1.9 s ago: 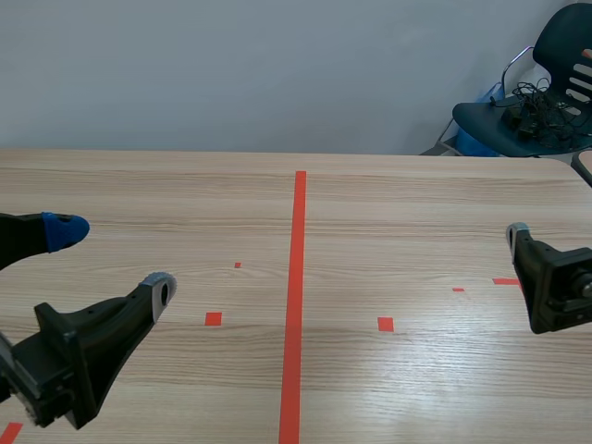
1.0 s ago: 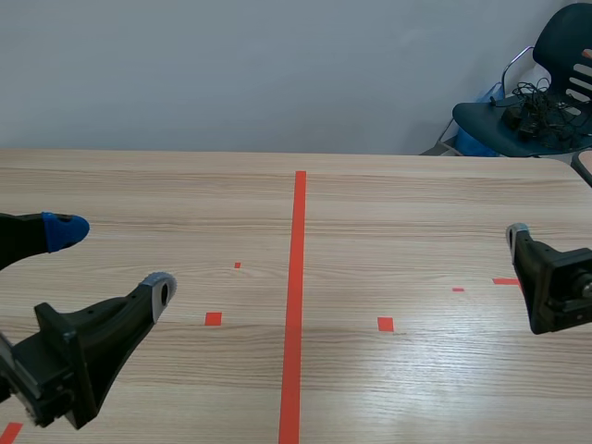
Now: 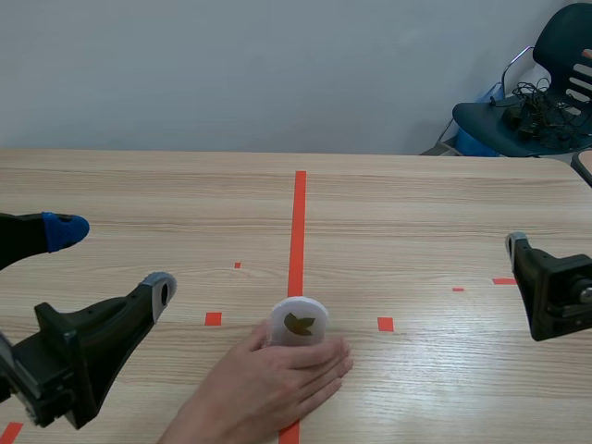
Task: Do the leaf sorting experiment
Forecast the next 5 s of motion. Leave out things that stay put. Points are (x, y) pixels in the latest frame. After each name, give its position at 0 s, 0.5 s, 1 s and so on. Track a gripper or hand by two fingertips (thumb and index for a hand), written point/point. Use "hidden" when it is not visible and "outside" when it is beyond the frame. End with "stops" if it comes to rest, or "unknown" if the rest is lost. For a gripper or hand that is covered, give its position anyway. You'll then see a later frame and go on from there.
white tile with broad olive leaf: (299, 323) (299, 323) (299, 323) (299, 323) (299, 323) (290, 333) (452, 232) (588, 258) (590, 298) (590, 308) (590, 316)
robot's left gripper: (86, 232)/(163, 276) (86, 232)/(163, 276) (86, 232)/(163, 276) (86, 231)/(163, 276) (86, 215)/(163, 259) stops
robot's right gripper: (526, 232)/outside (496, 243)/outside (451, 254)/(530, 206) (365, 342)/(418, 285) (280, 346)/(333, 293) (293, 330)/(297, 325) (461, 228)/(467, 225) outside outside outside outside

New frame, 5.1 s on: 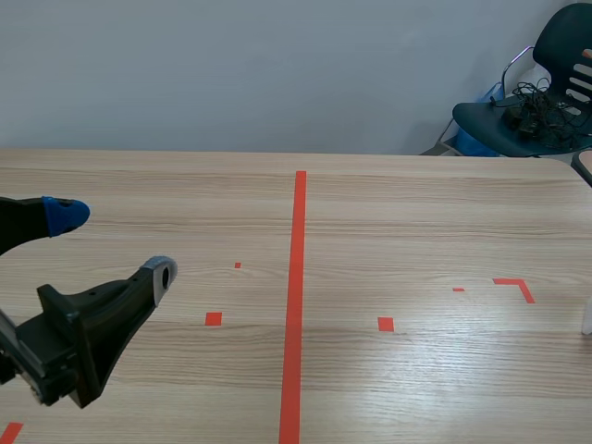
white tile with green lobed leaf: hidden hidden hidden (275, 313) (274, 314) (274, 314) (274, 314) (274, 314) (248, 294) (117, 222) (16, 258)
human hand: outside outside outside (237, 305)/(270, 294) (151, 336)/(201, 315) outside outside outside outside outside outside
robot's left gripper: (86, 216)/(163, 260) (86, 216)/(163, 260) (86, 216)/(163, 260) (86, 216)/(163, 260) (90, 231)/(165, 276) (133, 266)/(191, 313) (231, 297)/(278, 350) (267, 302)/(280, 315) (268, 283)/(269, 284) (108, 212)/(109, 213) (0, 245)/(2, 245)
robot's right gripper: outside outside outside (530, 243)/outside (522, 245)/outside (522, 239)/outside stops

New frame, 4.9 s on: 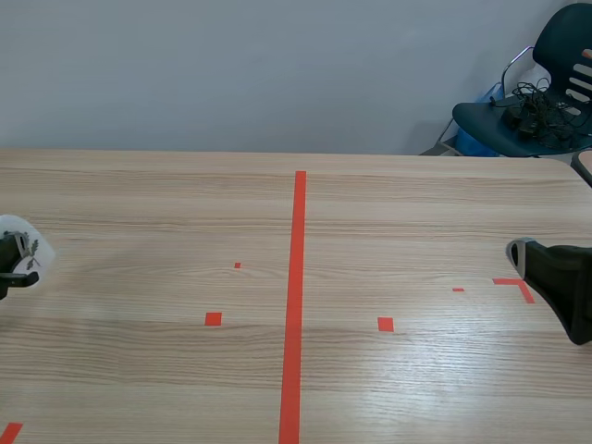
white tile with green lobed leaf: (20, 251) (6, 280) (13, 282) (15, 283) (15, 283) (15, 283) (15, 283) (15, 283) (15, 283) (15, 283) hidden
tall white tile with fern leaf: hidden hidden hidden (192, 373) (246, 334) (282, 309) (282, 309) (282, 309) (282, 309) (285, 304) (167, 272)
human hand: outside outside outside (173, 387)/(230, 369) (220, 349)/(285, 345) (201, 388)/(264, 371) outside outside outside outside outside
robot's left gripper: (13, 238)/(14, 238) outside outside/(40, 219) (98, 153)/(151, 207) (106, 175)/(159, 224) (106, 175)/(160, 225) (138, 252)/(185, 304) (237, 284)/(283, 334) (269, 295)/(289, 316) (284, 303)/(284, 304) (170, 234)/(171, 234)

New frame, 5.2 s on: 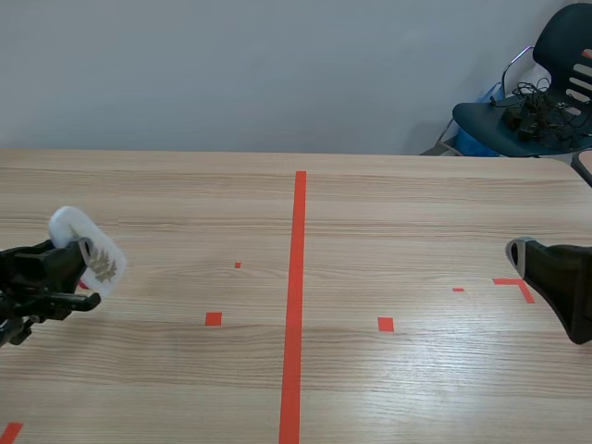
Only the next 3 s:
tall white tile with fern leaf: (88, 252) (46, 272) (49, 282) stops
robot's left gripper: (83, 243)/(84, 243) (38, 264)/(39, 263) (19, 217)/(65, 219) (84, 168)/(149, 215) (93, 219)/(157, 261) stops
robot's right gripper: (522, 239)/outside (522, 239)/outside (522, 239)/outside (522, 236)/outside (553, 198)/outside stops

